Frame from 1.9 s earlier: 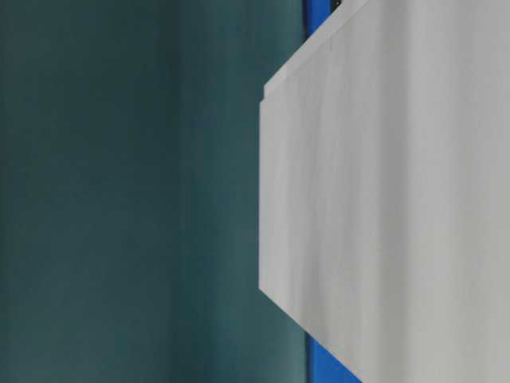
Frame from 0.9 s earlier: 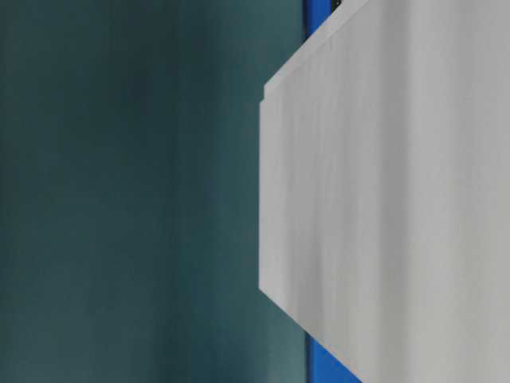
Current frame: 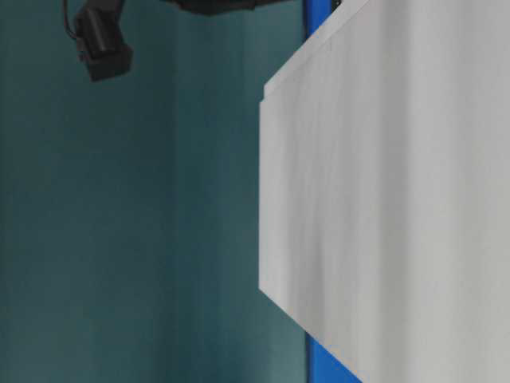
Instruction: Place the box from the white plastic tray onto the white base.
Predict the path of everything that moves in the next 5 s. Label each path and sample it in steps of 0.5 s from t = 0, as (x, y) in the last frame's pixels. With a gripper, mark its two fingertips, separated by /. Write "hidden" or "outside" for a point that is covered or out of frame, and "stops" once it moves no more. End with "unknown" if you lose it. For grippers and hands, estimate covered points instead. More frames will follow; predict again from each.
small black Dynamixel box: (357, 13) (357, 13) (357, 13) (357, 13) (343, 11) (268, 6) (185, 21) (211, 68) (235, 98) (259, 104) (260, 104)
black robot gripper: outside (312, 8)/(308, 15) (336, 10)/(331, 18) (361, 11)/(355, 21) (348, 5)/(343, 14) (341, 2)/(335, 10) outside outside (250, 91)/(245, 96) (275, 98)/(269, 102) (276, 100)/(270, 103)

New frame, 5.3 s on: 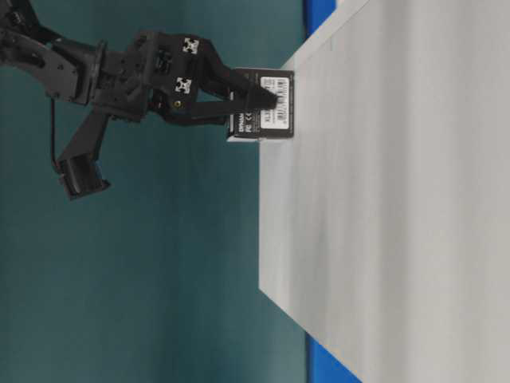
black robot gripper: (277, 101)/(271, 104) (285, 96)/(269, 102) (269, 107)/(254, 111) (188, 120)/(177, 124) (101, 104)/(94, 108) (59, 65)/(53, 69) outside outside outside outside outside

